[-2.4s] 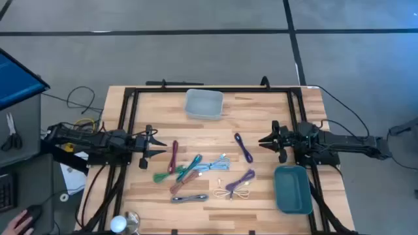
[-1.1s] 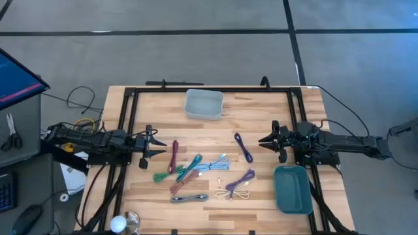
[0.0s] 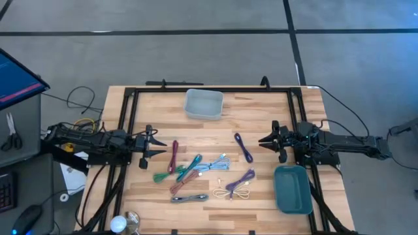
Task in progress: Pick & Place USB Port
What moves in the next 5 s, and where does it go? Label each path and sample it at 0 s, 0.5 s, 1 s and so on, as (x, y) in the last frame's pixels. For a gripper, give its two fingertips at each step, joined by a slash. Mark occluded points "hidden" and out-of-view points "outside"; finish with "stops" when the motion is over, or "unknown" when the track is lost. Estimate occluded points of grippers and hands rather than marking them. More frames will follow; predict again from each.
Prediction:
robot's right gripper: (258, 144)/(258, 141) (258, 144)/(258, 141) (258, 144)/(258, 141) (258, 144)/(258, 141) (258, 144)/(258, 141) (258, 144)/(258, 141) (258, 144)/(258, 141) (260, 137)/(259, 134) (259, 121)/(259, 120) (253, 126)/(253, 126) (241, 142)/(241, 141)

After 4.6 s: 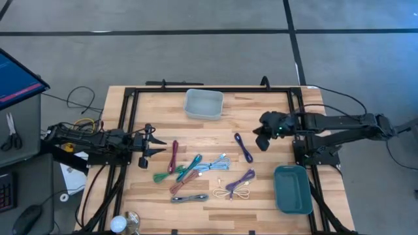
dark purple cable bundle: (244, 148) (244, 148) (244, 148) (244, 148) (243, 147) (241, 145) (246, 141) (267, 156) (283, 172) (289, 183) (291, 189)
robot's right gripper: (253, 131)/(253, 131) (241, 145)/(242, 144) (241, 152)/(244, 147) (242, 153)/(246, 148) (243, 152)/(245, 149) (242, 148)/(242, 148) (250, 142)/(250, 142) (274, 159)/(274, 159) (288, 178)/(289, 178) (294, 187)/(294, 187) (291, 192)/(292, 192)

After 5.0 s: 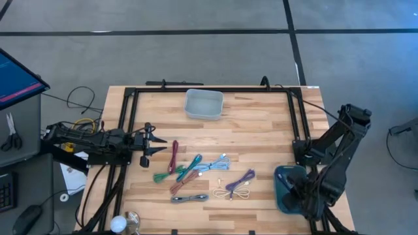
robot's left gripper: (168, 143)/(167, 148) (168, 143)/(167, 148) (168, 143)/(167, 148) (168, 142)/(167, 147) (168, 142)/(167, 147) (169, 138)/(170, 142) (171, 138)/(171, 143) (173, 128)/(174, 131) (175, 140)/(177, 143) (176, 156)/(177, 158) (175, 154)/(177, 156)
robot's right gripper: (291, 192)/(292, 192) (297, 195)/(300, 193) (293, 189)/(296, 186) (266, 171)/(267, 167) (251, 149)/(253, 144) (250, 137)/(251, 134) (251, 127)/(252, 125) (251, 118)/(253, 116) stops

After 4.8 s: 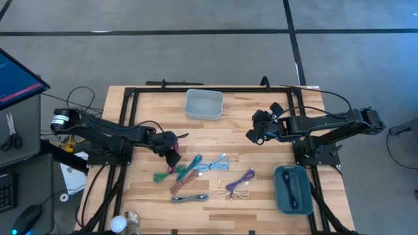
robot's left gripper: (175, 155)/(177, 158) (175, 149)/(177, 151) (182, 147)/(184, 149) (166, 140)/(168, 141) (169, 141)/(171, 141) (165, 143)/(168, 146) (173, 145)/(177, 148) (171, 146)/(176, 149) (172, 145)/(176, 148) (173, 147)/(177, 149) (180, 145)/(180, 146)

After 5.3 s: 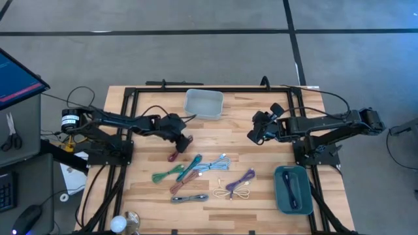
maroon cable bundle: (180, 148) (189, 127) (189, 121) (189, 127) (192, 128) (194, 127) (194, 127) (194, 127) (194, 127) (193, 126) (198, 125)
robot's left gripper: (189, 140)/(189, 141) (196, 116)/(196, 116) (193, 117)/(193, 117) (192, 122)/(192, 123) (194, 124)/(194, 124) (195, 122)/(195, 122) stops
robot's right gripper: (254, 117)/(256, 114) (256, 119)/(258, 117) (256, 122)/(258, 120) (247, 133)/(248, 130) (238, 131)/(238, 130) (220, 132)/(221, 125) (200, 133)/(201, 125) (194, 132)/(195, 124) (194, 128)/(194, 125) stops

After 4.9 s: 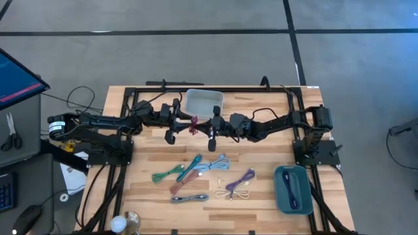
maroon cable bundle: (193, 125) (214, 126) (236, 127) (257, 127) (268, 148) (281, 168) (288, 181) (294, 192) (292, 193) (285, 194) (285, 194)
robot's left gripper: (195, 119)/(195, 125) (192, 121)/(191, 128) (186, 125)/(185, 130) stops
robot's right gripper: (194, 126)/(194, 126) (204, 123)/(204, 123) (228, 121)/(228, 121) (257, 130)/(257, 130) (269, 150)/(269, 150) (282, 168)/(282, 168) (289, 183)/(289, 183) (295, 191)/(295, 191) (292, 192)/(294, 191) (289, 189)/(291, 187) (268, 162)/(269, 160)

